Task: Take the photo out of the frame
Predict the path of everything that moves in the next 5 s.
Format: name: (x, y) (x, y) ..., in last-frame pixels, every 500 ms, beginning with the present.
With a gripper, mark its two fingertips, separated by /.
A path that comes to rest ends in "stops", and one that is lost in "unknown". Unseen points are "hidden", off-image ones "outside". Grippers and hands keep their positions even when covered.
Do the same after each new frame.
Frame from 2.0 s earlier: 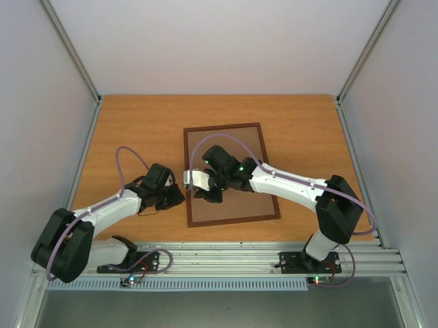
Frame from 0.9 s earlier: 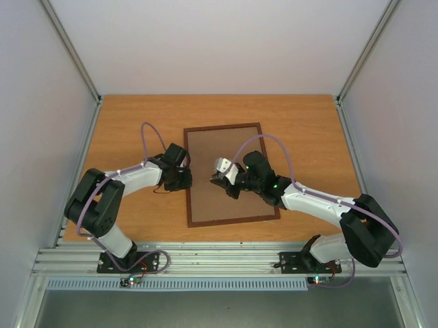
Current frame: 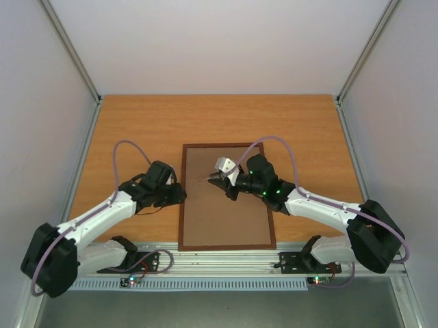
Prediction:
small clear-handled screwdriver: (209, 179) (197, 179) (192, 176) (190, 178) (190, 178) (190, 179) (193, 180) (199, 189) (202, 194) (199, 192) (198, 190)
robot's left gripper: (178, 196)/(187, 194) (175, 185)/(185, 177) (185, 177)/(188, 168) (185, 167)/(185, 166) (184, 166)/(184, 166) (184, 167)/(184, 167) (175, 176)/(179, 171) (168, 186)/(176, 180) (175, 191)/(183, 186) (179, 191)/(184, 189) (182, 189)/(183, 188)
robot's right gripper: (209, 181)/(209, 177) (198, 181)/(199, 177) (191, 179)/(192, 175) (192, 183)/(194, 178) (192, 185)/(194, 178) (192, 184)/(193, 182) (201, 184)/(201, 181) (209, 193)/(209, 191) (209, 198)/(209, 195) (207, 195)/(206, 192) (206, 194)/(205, 191)

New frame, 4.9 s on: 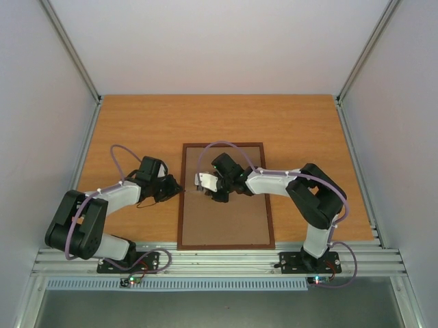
brown wooden picture frame: (225, 195) (224, 194) (224, 193) (224, 194) (224, 194) (224, 194) (223, 194) (221, 193) (218, 190) (218, 189) (222, 189)
small clear-handled screwdriver: (198, 191) (196, 189) (192, 187) (189, 188) (186, 188) (195, 189) (213, 190) (221, 188) (221, 184) stops
robot's left gripper: (182, 189)/(184, 188) (181, 188)/(183, 187) (182, 186)/(183, 185) (182, 186)/(183, 185) (182, 186)/(183, 185) (179, 193)/(181, 192) (171, 179)/(182, 175) (177, 173)/(187, 170) (180, 171)/(183, 170) (170, 186)/(172, 184) (163, 196)/(175, 185)
robot's right gripper: (206, 194)/(205, 191) (203, 190)/(203, 187) (196, 187)/(195, 184) (187, 186)/(186, 184) (186, 186)/(185, 183) (187, 186)/(186, 183) (215, 185)/(215, 182) (220, 183)/(221, 180) stops

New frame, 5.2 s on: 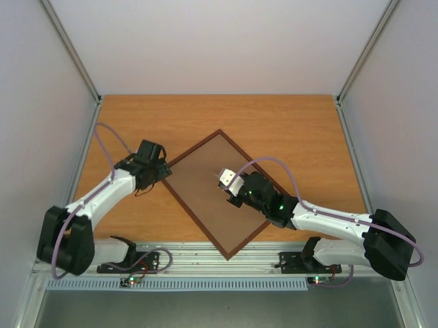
brown wooden picture frame: (224, 189) (224, 189) (234, 179) (234, 175) (232, 176) (233, 180) stops
small clear-handled screwdriver: (220, 180) (220, 180) (220, 180) (220, 181) (219, 181) (217, 182) (211, 184) (195, 190) (188, 191) stops
robot's left gripper: (150, 178)/(167, 169) (155, 170)/(174, 167) (164, 171)/(171, 170) (165, 184)/(171, 182) (171, 207)/(177, 204) (177, 218)/(186, 214) (174, 204)/(187, 197) (178, 192)/(185, 184) (180, 181)/(181, 177) (182, 177)/(182, 176) (178, 176)/(178, 175)
robot's right gripper: (221, 181)/(222, 178) (221, 181)/(221, 178) (220, 181)/(221, 178) (220, 182)/(221, 179) (220, 183)/(221, 180) (219, 184)/(220, 181) (212, 187)/(212, 184) (196, 194)/(197, 191) (189, 194)/(190, 190) (191, 196)/(193, 191) (191, 195)/(192, 188)

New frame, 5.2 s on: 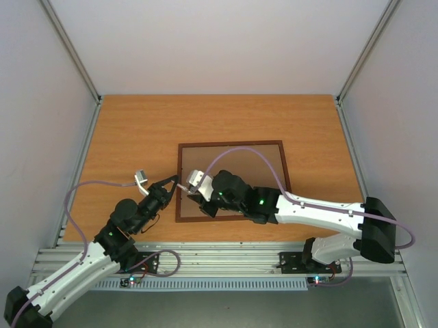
small clear-handled screwdriver: (185, 189) (185, 189) (185, 188) (184, 187) (187, 187) (193, 192) (195, 195) (194, 197) stops
robot's left gripper: (178, 176)/(178, 176) (178, 177)/(178, 177) (177, 177)/(177, 177) (176, 179)/(176, 179) (159, 183)/(163, 177) (158, 187)/(168, 181) (169, 191)/(177, 185) (175, 194)/(179, 191) (177, 193)/(180, 191) stops
robot's right gripper: (189, 197)/(191, 190) (191, 198)/(192, 191) (189, 197)/(191, 190) (189, 197)/(190, 193) (207, 194)/(207, 190) (210, 195)/(209, 192) (208, 198)/(207, 195) (206, 200)/(204, 197) stops

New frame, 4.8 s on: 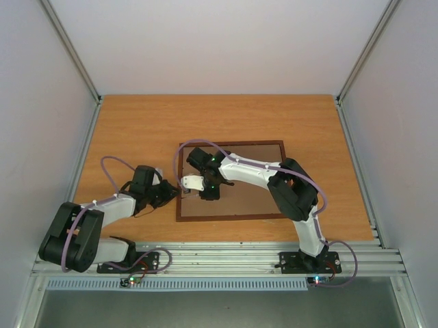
small clear-handled screwdriver: (192, 196) (190, 195) (184, 194) (191, 195) (196, 195) (197, 195) (199, 198) (198, 199) (197, 199) (193, 197) (188, 196)
robot's right gripper: (204, 198)/(203, 195) (203, 197)/(202, 195) (182, 193)/(181, 191) (193, 200)/(192, 197) (202, 198)/(201, 195) (201, 198)/(201, 195) (203, 200)/(203, 197) (203, 202)/(203, 199) (202, 201)/(201, 198) (199, 200)/(198, 197) (184, 196)/(183, 193)

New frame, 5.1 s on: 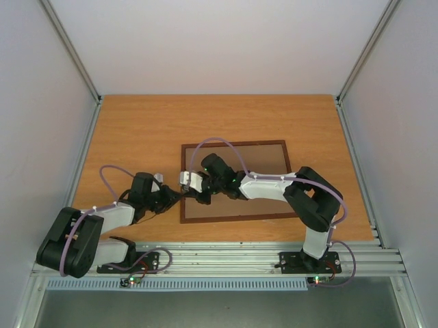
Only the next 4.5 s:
small clear-handled screwdriver: (187, 195) (186, 196) (194, 195) (199, 190) (194, 186) (188, 185) (185, 186) (185, 188) (185, 187) (182, 184)
robot's left gripper: (182, 196)/(183, 195) (184, 197)/(185, 196) (175, 198)/(181, 194) (173, 195)/(183, 186) (181, 185)/(183, 171) (188, 181)/(187, 168) (187, 173)/(187, 171) (185, 170)/(185, 169) (182, 167)/(182, 167) (177, 165)/(177, 164)
robot's right gripper: (183, 196)/(182, 193) (179, 197)/(178, 194) (191, 196)/(191, 193) (199, 193)/(199, 190) (190, 186)/(191, 183) (182, 185)/(183, 182) (181, 186)/(183, 183) (187, 196)/(191, 186) (193, 198)/(199, 181) (189, 203)/(194, 188)

